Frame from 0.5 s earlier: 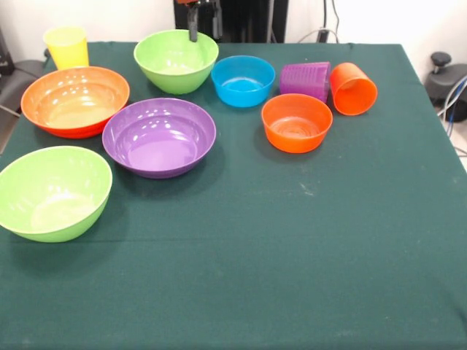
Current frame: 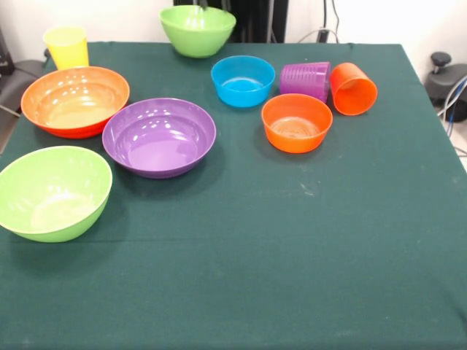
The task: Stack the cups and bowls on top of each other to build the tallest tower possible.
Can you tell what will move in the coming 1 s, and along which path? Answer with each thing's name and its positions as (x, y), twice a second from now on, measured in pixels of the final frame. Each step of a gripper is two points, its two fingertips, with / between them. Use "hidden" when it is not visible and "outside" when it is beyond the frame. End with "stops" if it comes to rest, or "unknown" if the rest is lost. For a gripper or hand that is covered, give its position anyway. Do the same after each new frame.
robot gripper: (204, 9)/(227, 11) outside (196, 2)/(219, 7)

